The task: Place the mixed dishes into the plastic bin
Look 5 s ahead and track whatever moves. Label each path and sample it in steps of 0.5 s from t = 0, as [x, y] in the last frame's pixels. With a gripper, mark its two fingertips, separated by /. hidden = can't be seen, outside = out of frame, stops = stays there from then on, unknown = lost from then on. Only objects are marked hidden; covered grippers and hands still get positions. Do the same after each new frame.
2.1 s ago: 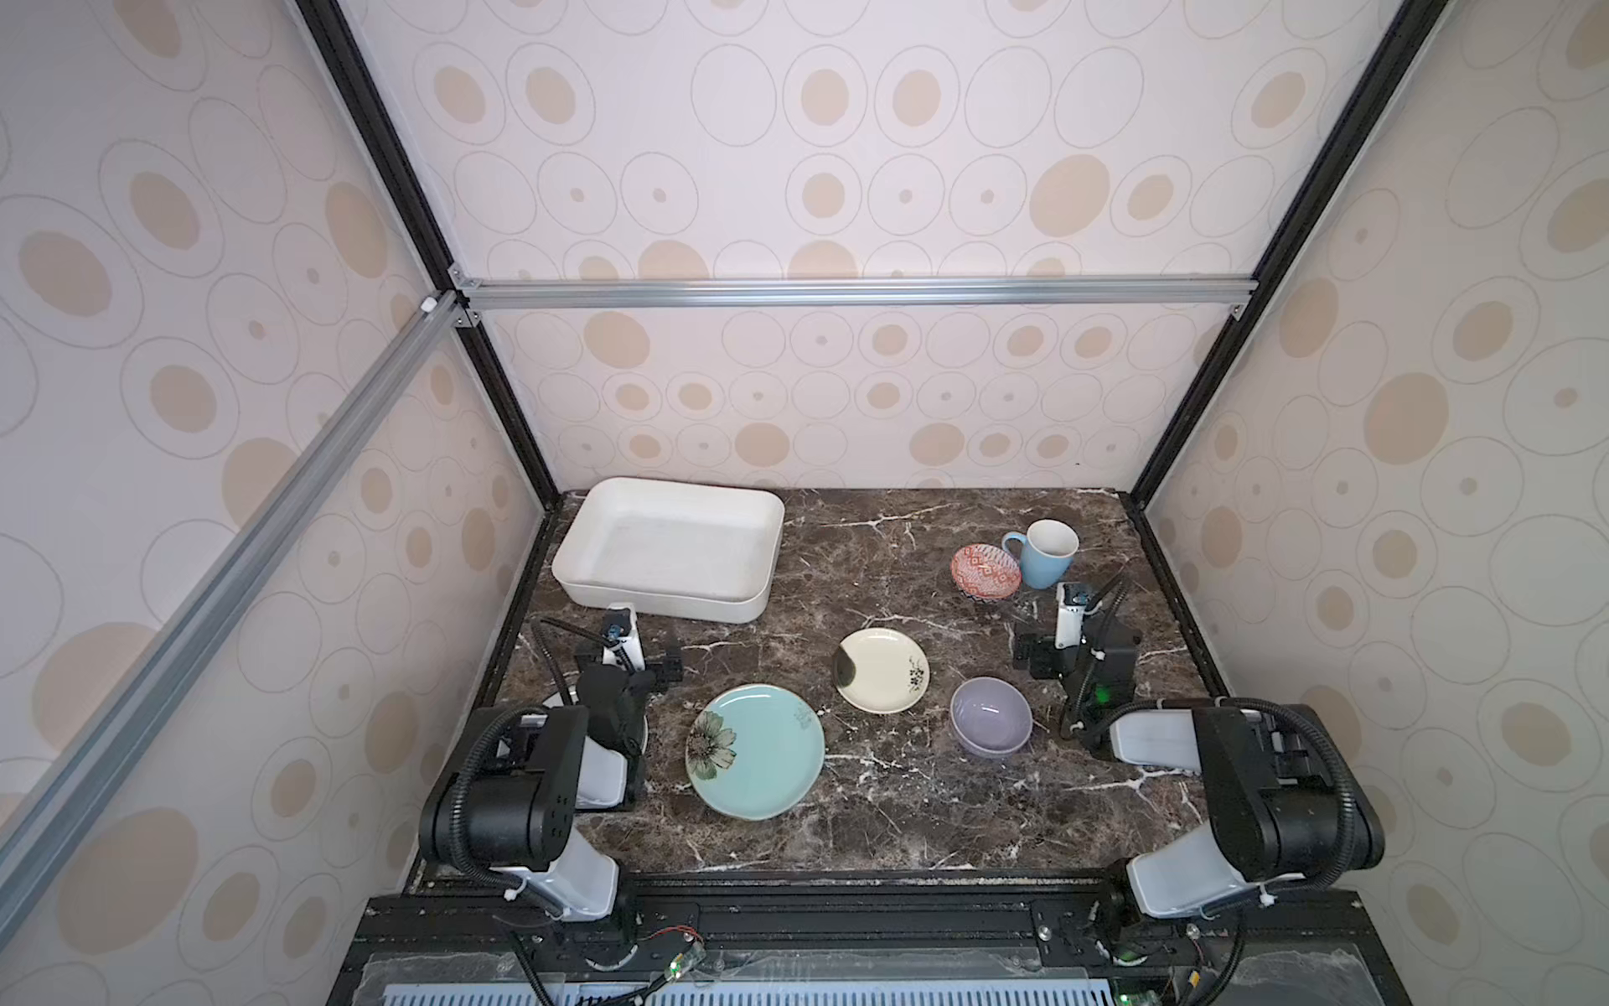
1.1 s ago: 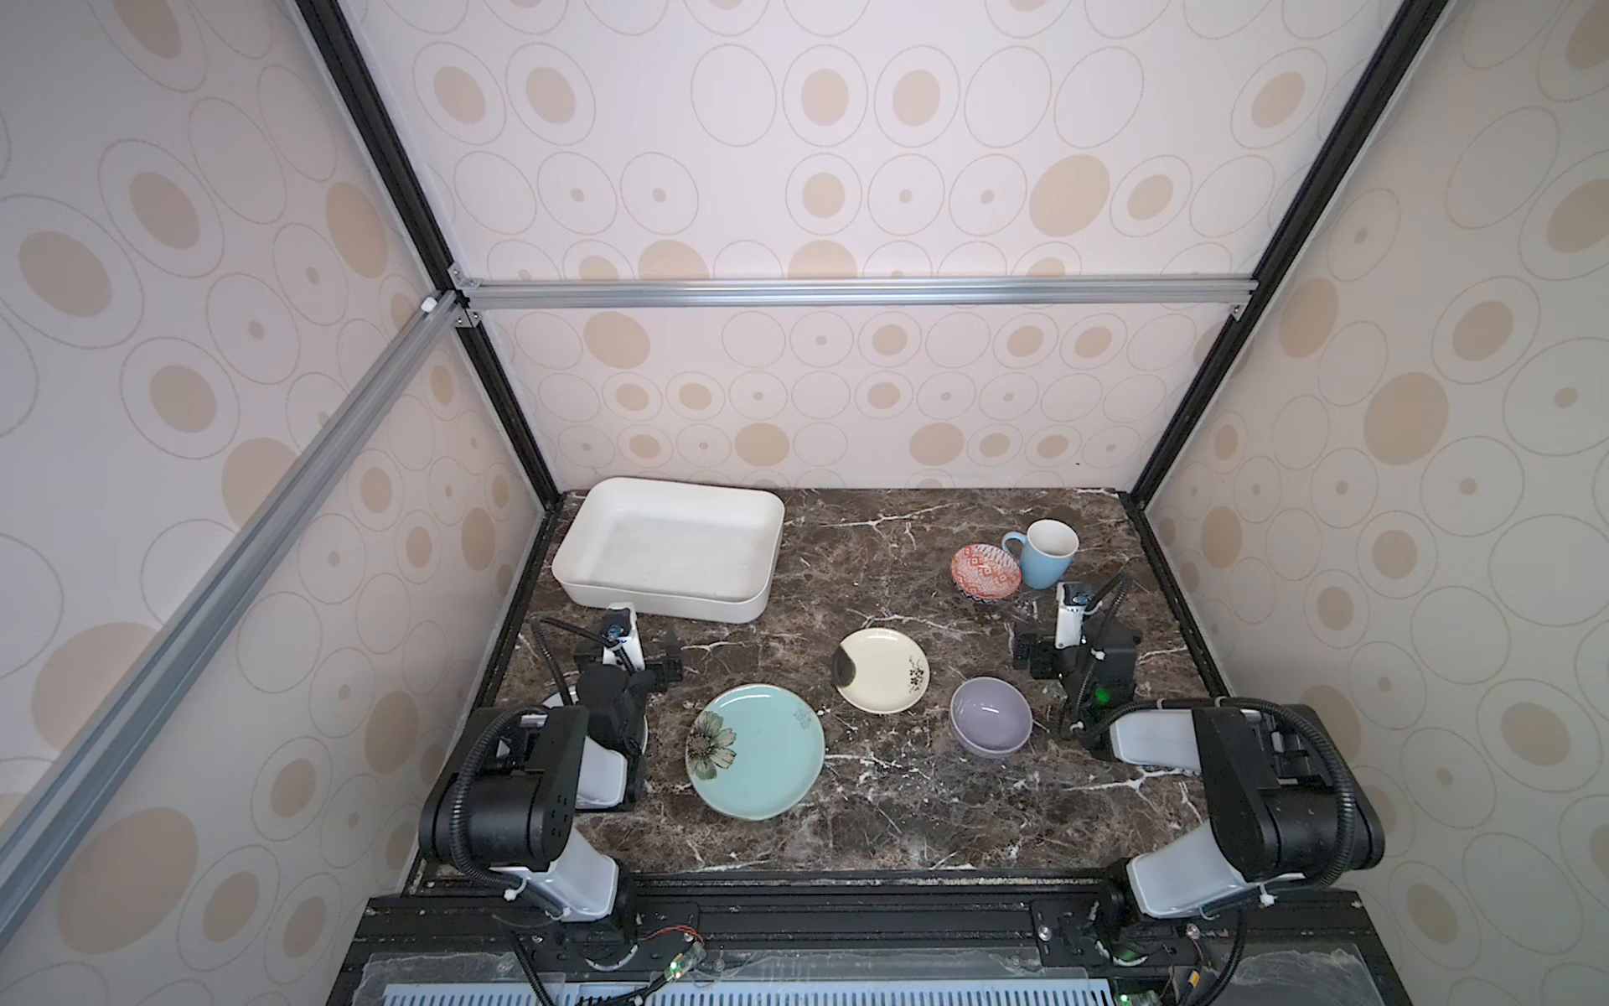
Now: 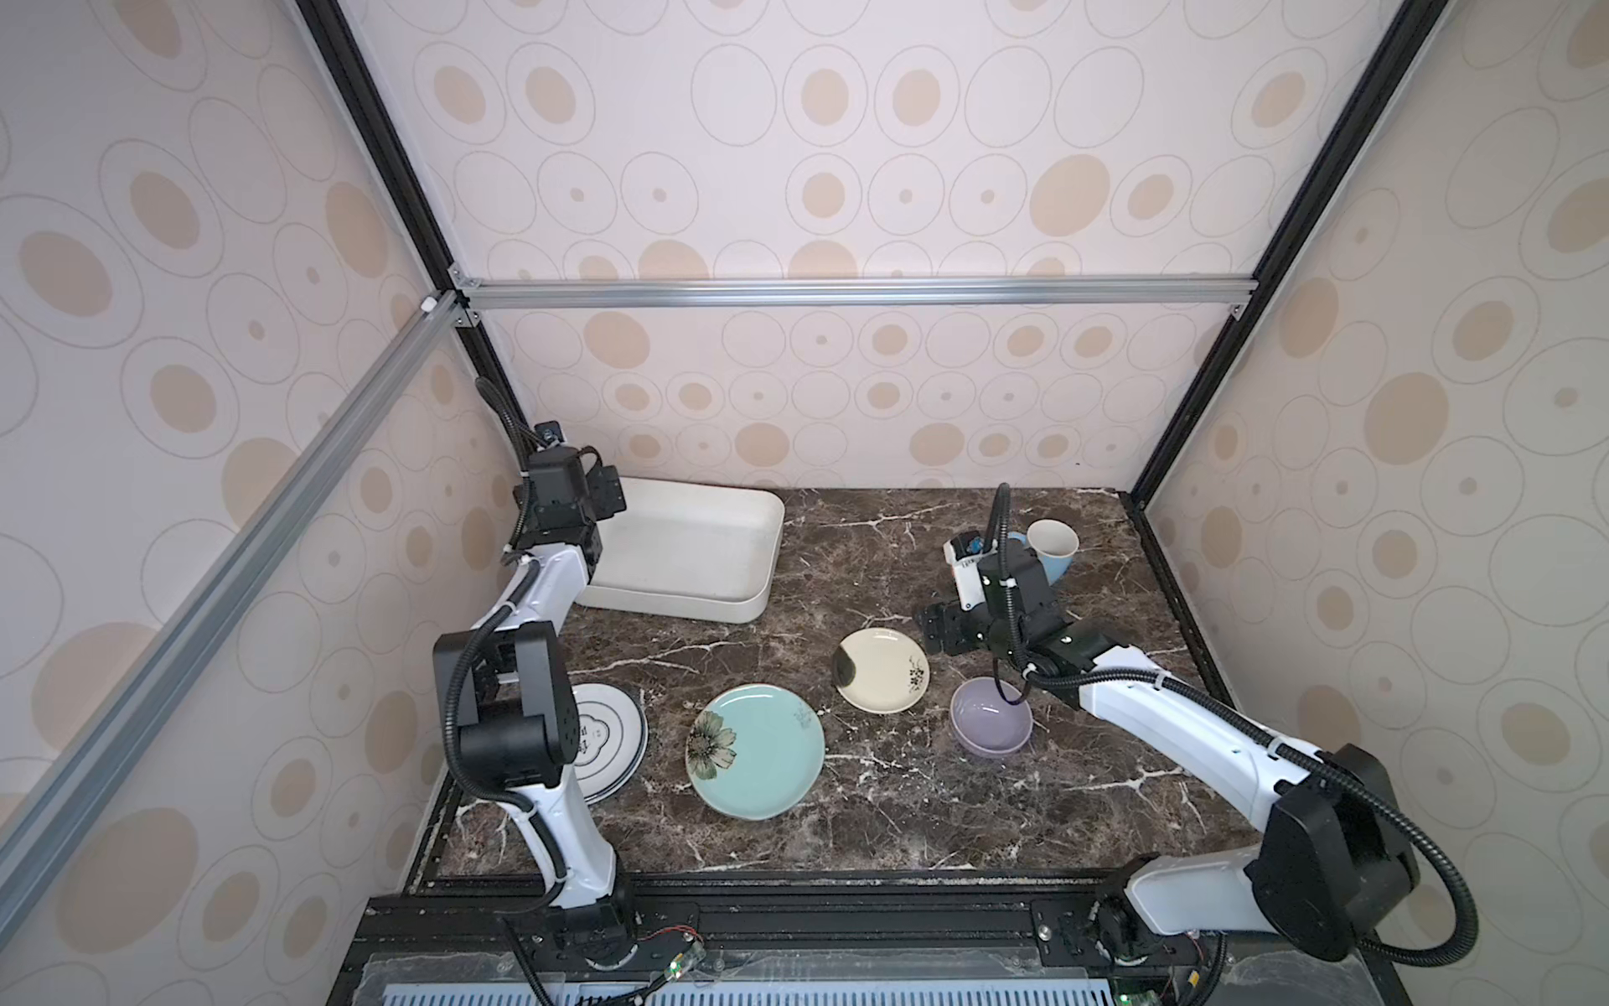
white plastic bin: [669, 548] [669, 548] [669, 548] [689, 546] [739, 566] [777, 576] [793, 583] stops
small cream plate: [880, 669] [880, 669] [880, 669] [880, 669] [880, 669] [899, 690] [903, 698] stops
robot's left gripper: [536, 488]/[598, 473] [534, 529]/[591, 518] [561, 533]/[597, 528] [593, 551]/[602, 550] [642, 570]/[645, 570] [684, 571]/[686, 571] [697, 580]/[699, 580] [701, 582]/[719, 581] [698, 553]/[747, 552] [804, 646]/[852, 667] [823, 639]/[873, 665]
robot's right gripper: [916, 610]/[967, 597] [901, 625]/[949, 613] [893, 636]/[939, 625] [899, 630]/[944, 619] [910, 645]/[956, 636] [938, 661]/[990, 655] [957, 673]/[1015, 673] [976, 686]/[1037, 691] [1005, 697]/[1056, 710] [1006, 723]/[1049, 735] [1009, 745]/[1033, 751]

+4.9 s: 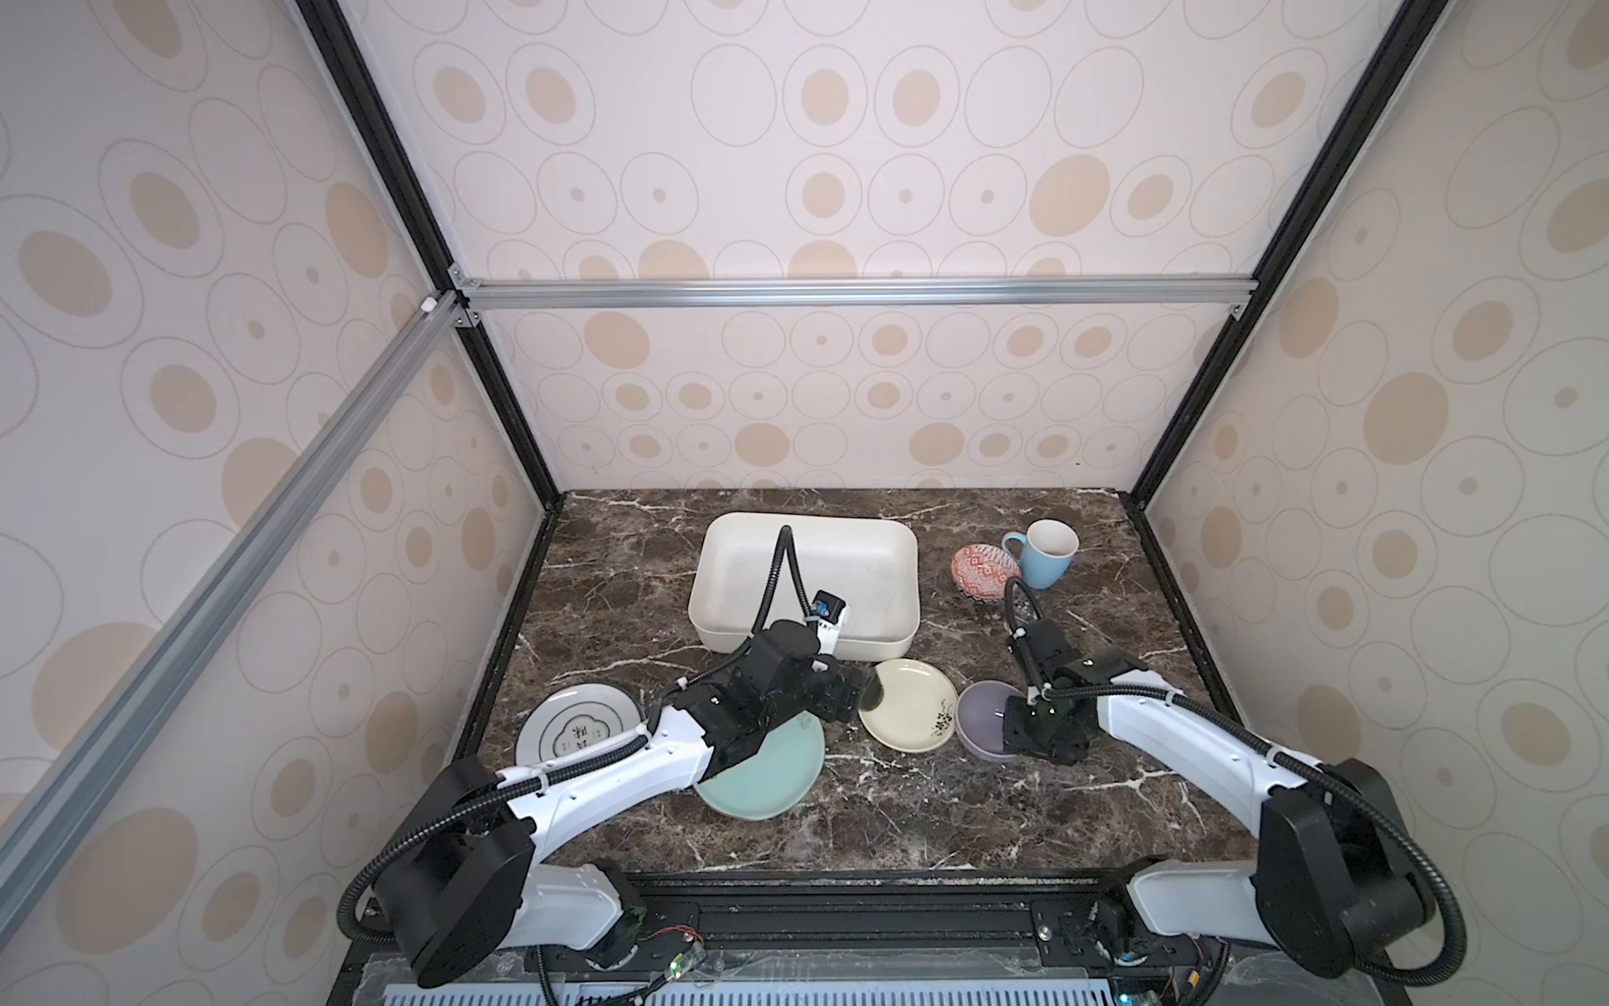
purple bowl: [996, 719] [992, 722] [991, 724] [965, 655] [920, 573] [888, 542] [869, 556] [874, 582] [882, 602] stops
robot's left gripper: [821, 647]/[870, 672] [825, 627]/[876, 652] [817, 620]/[870, 646] [806, 596]/[868, 622] [784, 580]/[849, 602] [772, 578]/[837, 599] [767, 583]/[831, 602] [773, 589]/[835, 609] [777, 592]/[839, 613] stops
robot's right gripper: [1007, 742]/[1037, 749] [1018, 738]/[1025, 740] [1022, 731]/[1025, 732] [1001, 662]/[1004, 662] [949, 578]/[952, 578] [913, 538]/[916, 538] [889, 554]/[892, 554] [901, 581]/[904, 581] [910, 601]/[912, 601] [901, 594]/[918, 593] [963, 567]/[996, 570]

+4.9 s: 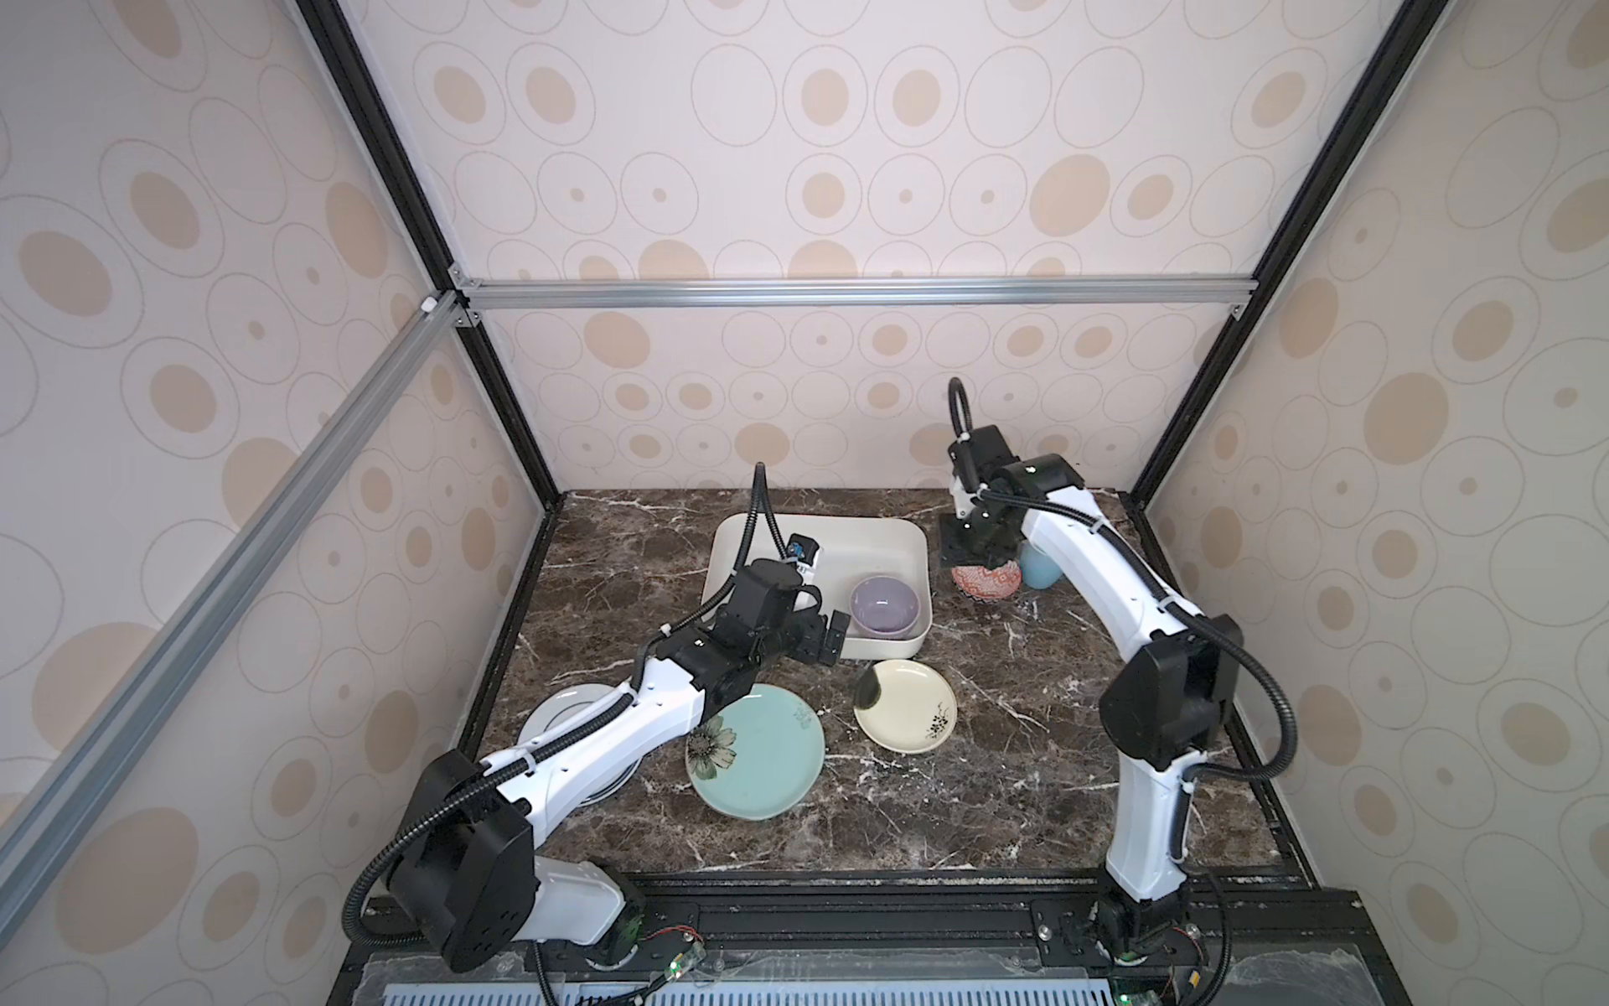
red patterned bowl: [986, 571] [986, 571] [986, 571] [986, 571] [979, 573] [973, 576] [968, 590] [966, 586] [930, 568] [890, 589] [880, 596]
robot's left gripper: [782, 596]/[844, 617] [834, 577]/[894, 603] [867, 570]/[926, 597] [872, 579]/[929, 606] [870, 581]/[928, 608] [858, 588]/[915, 615] [840, 596]/[899, 624] [821, 599]/[882, 626] [807, 602]/[869, 630] [796, 610]/[858, 638] [790, 615]/[853, 642]
robot's right gripper: [939, 556]/[967, 556] [1007, 607]/[1039, 619] [1001, 594]/[1029, 608] [992, 584]/[1018, 599] [998, 584]/[1006, 589] [1000, 586]/[1002, 588] [997, 599]/[999, 600] [999, 596]/[1001, 597] [961, 575]/[964, 576] [911, 592]/[913, 592] [909, 597]/[911, 598]

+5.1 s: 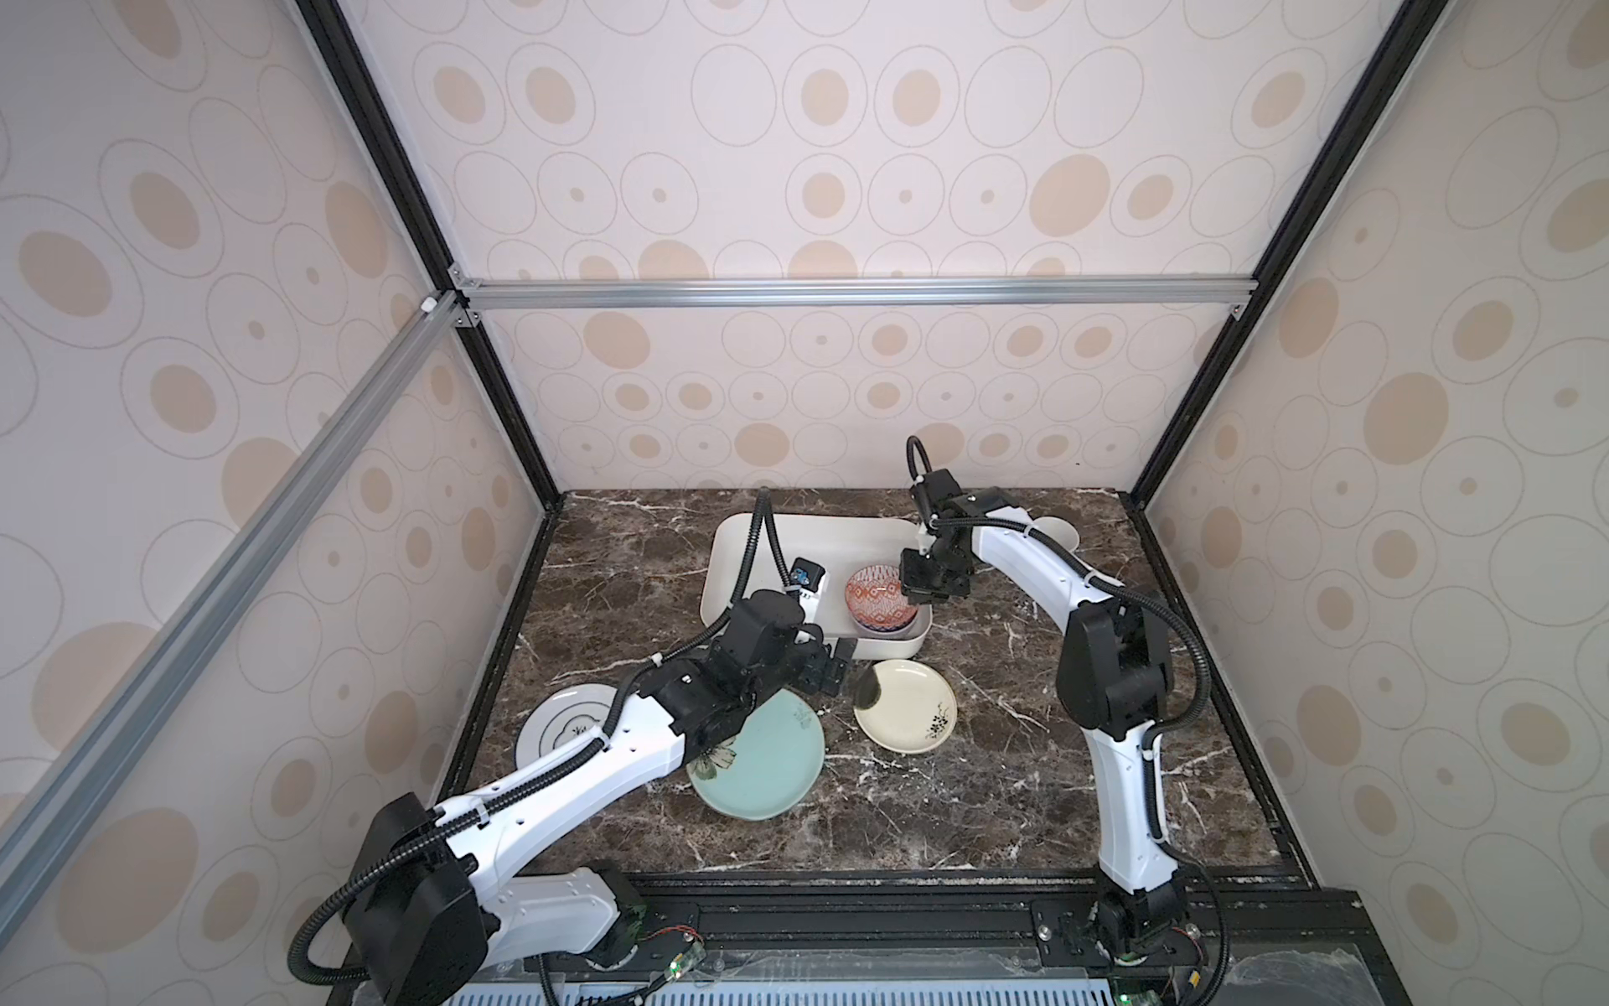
light blue mug: [1043, 553] [1043, 553] [1043, 553] [1043, 553] [1043, 553] [1043, 553] [1043, 553] [1043, 553] [1042, 549] [1041, 546] [1009, 541]
robot's left gripper: [790, 615]/[853, 642] [790, 615]/[853, 642] [790, 614]/[853, 641] [788, 614]/[852, 641] [789, 615]/[852, 642] [803, 608]/[865, 635] [839, 584]/[899, 610] [860, 564]/[920, 590] [861, 568]/[920, 595] [854, 578]/[913, 605] [842, 583]/[901, 610]
robot's right gripper: [909, 597]/[911, 598] [907, 592]/[923, 594] [920, 593]/[924, 594] [917, 596]/[920, 597] [915, 599]/[922, 600] [974, 562]/[996, 566] [1064, 539]/[1090, 552] [1066, 529]/[1090, 544] [1056, 549]/[1068, 557] [1058, 557]/[1062, 560] [1030, 551]/[1034, 553]

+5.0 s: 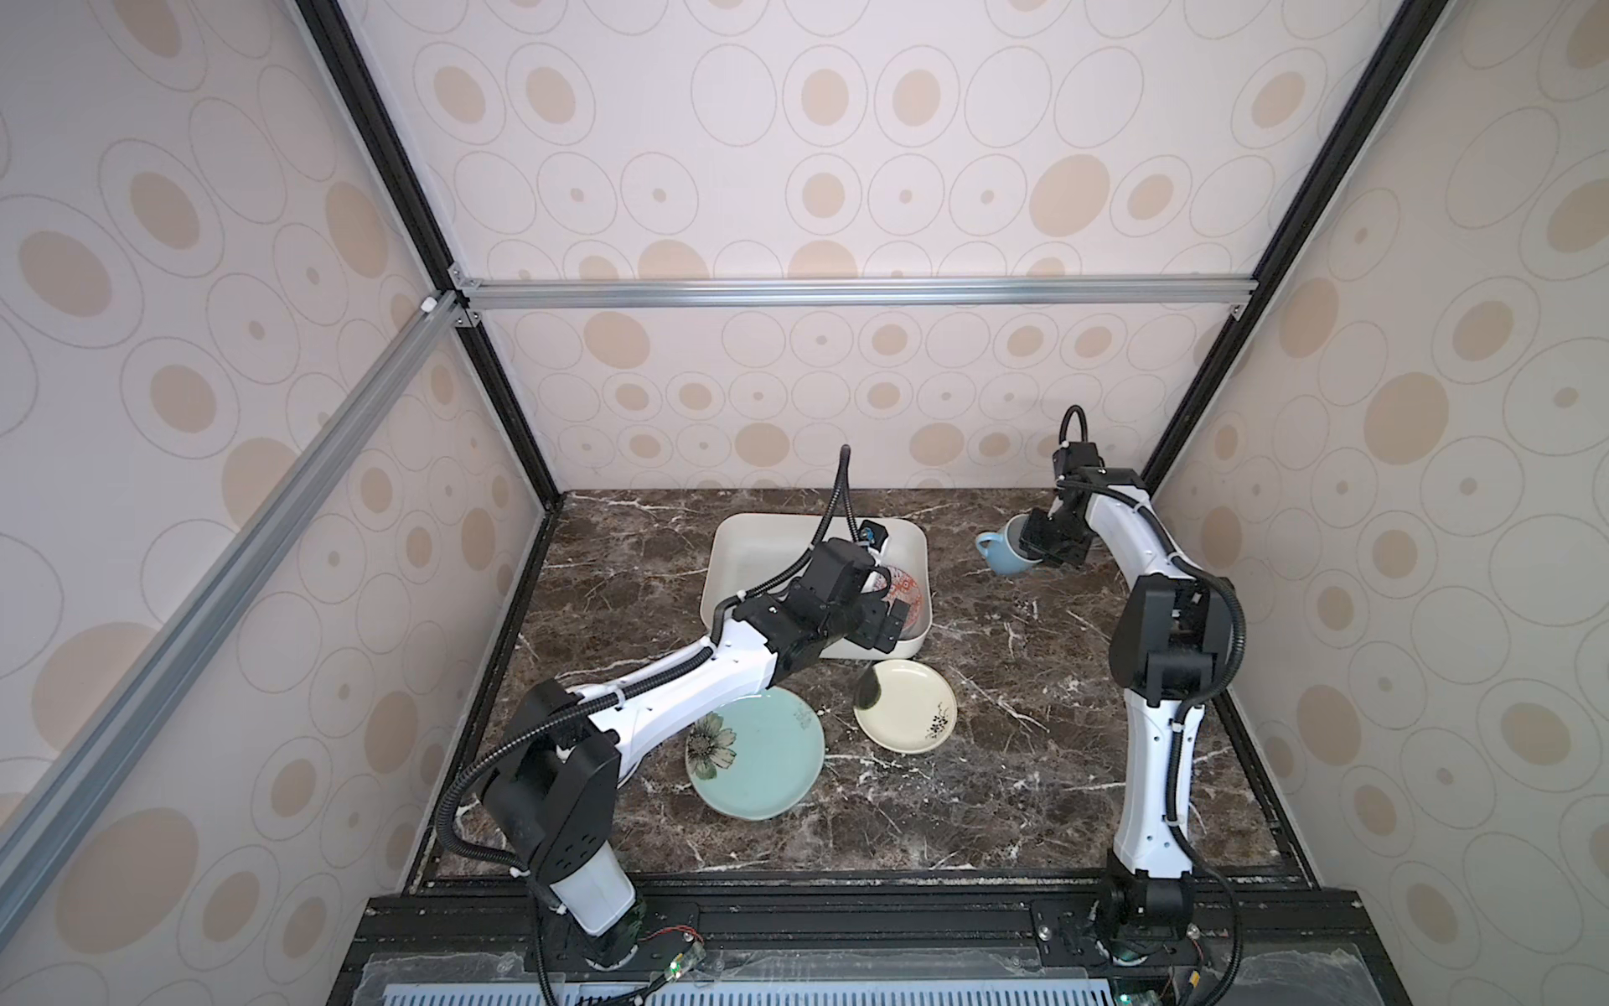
light blue mug: [1013, 543] [950, 506] [916, 512] [894, 527] [888, 533] stops
robot's left gripper: [844, 582]/[902, 609] [826, 588]/[886, 615] [802, 592]/[863, 616] [792, 595]/[852, 616] [792, 599]/[852, 620] [789, 601]/[849, 621] [785, 604]/[845, 624] [777, 609]/[838, 627] [743, 613]/[805, 623] [675, 585]/[732, 577] [672, 587]/[720, 579]
robot's right gripper: [1033, 553]/[1037, 555] [968, 512]/[972, 513] [924, 520]/[928, 521] [911, 530]/[915, 530] [911, 534]/[916, 535] [905, 533]/[918, 535] [899, 526]/[921, 529] [918, 495]/[954, 499] [957, 618]/[985, 621] [933, 573]/[952, 576] [926, 568]/[944, 571]

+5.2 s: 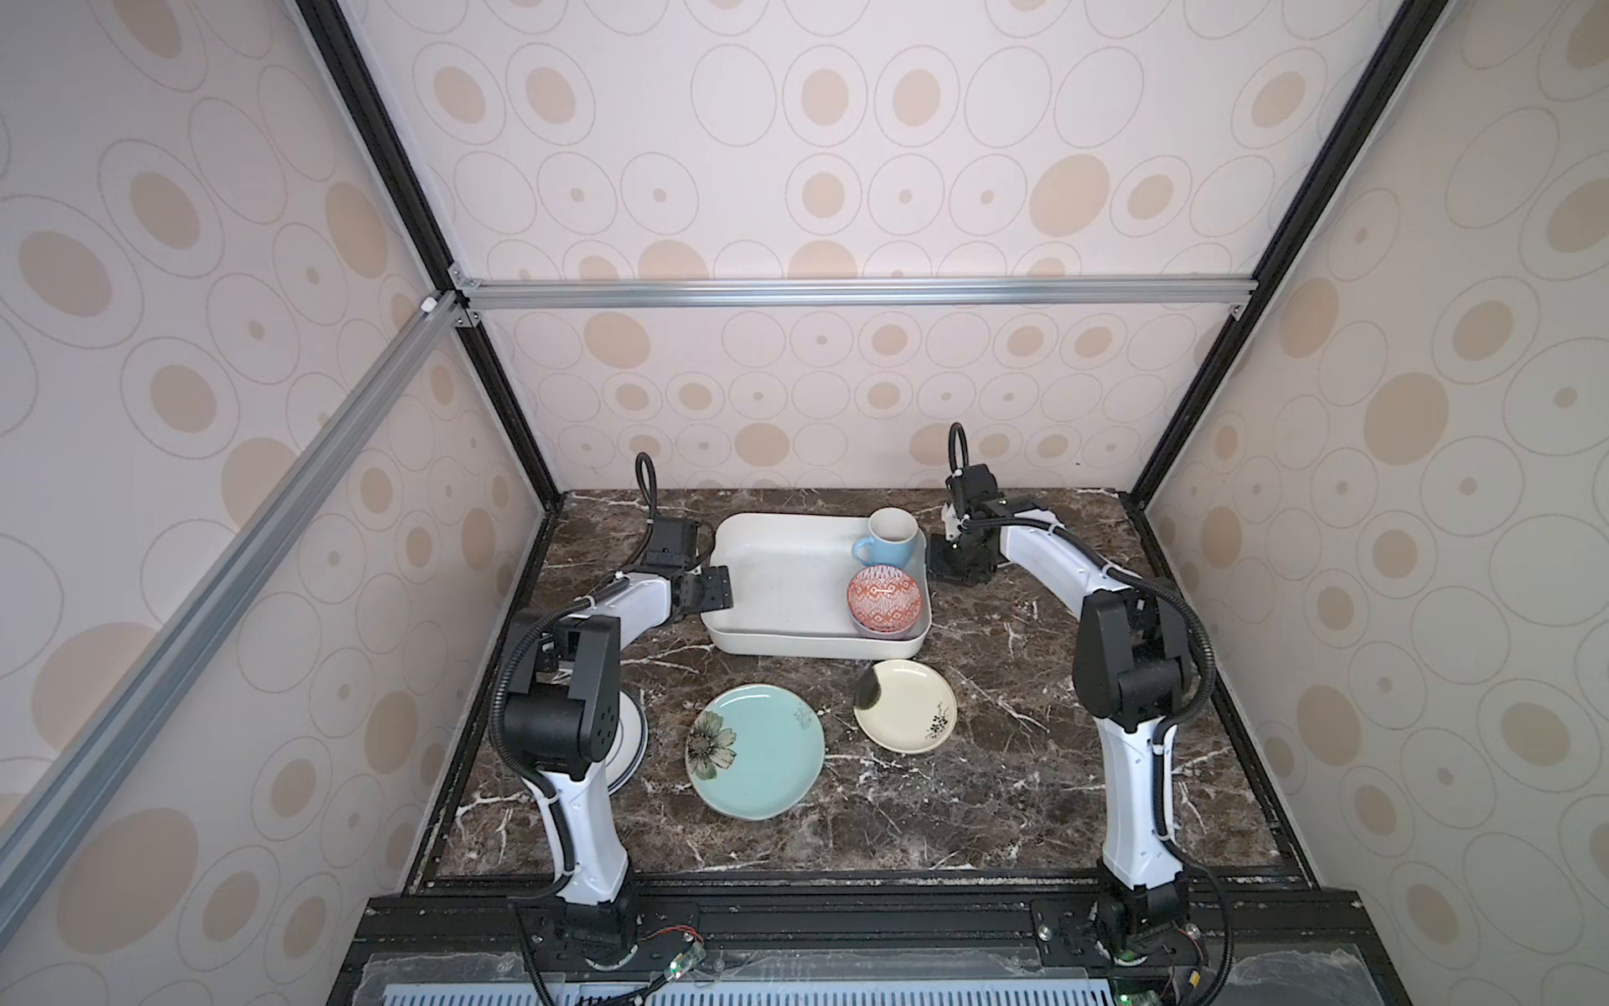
white plastic bin: [817, 586] [817, 586] [817, 586] [817, 586] [824, 589] [843, 603] [857, 620] stops
small cream plate: [905, 704] [905, 704] [905, 704] [905, 704] [905, 709] [907, 728] [910, 749] stops
purple bowl: [882, 606] [882, 606] [882, 606] [882, 606] [888, 610] [907, 626] [922, 645] stops
red patterned bowl: [882, 599] [882, 599] [882, 599] [882, 599] [889, 603] [908, 619] [923, 637] stops
light blue mug: [888, 538] [888, 538] [888, 538] [888, 538] [895, 542] [913, 556] [927, 572] stops
robot's left gripper: [679, 596]/[723, 588] [692, 597]/[720, 592] [697, 597]/[723, 592] [705, 597]/[728, 593] [716, 598]/[724, 597] [735, 612]/[740, 612] [747, 632]/[751, 632] [730, 622]/[769, 620] [697, 704]/[739, 696] [690, 737]/[732, 727] [684, 753]/[724, 741]
robot's right gripper: [925, 571]/[940, 574] [927, 573]/[943, 576] [920, 567]/[936, 570] [917, 573]/[929, 575] [926, 579]/[928, 580] [948, 598]/[949, 598] [965, 621]/[965, 621] [968, 596]/[995, 598] [877, 692]/[905, 688] [815, 755]/[842, 747] [802, 757]/[830, 750]

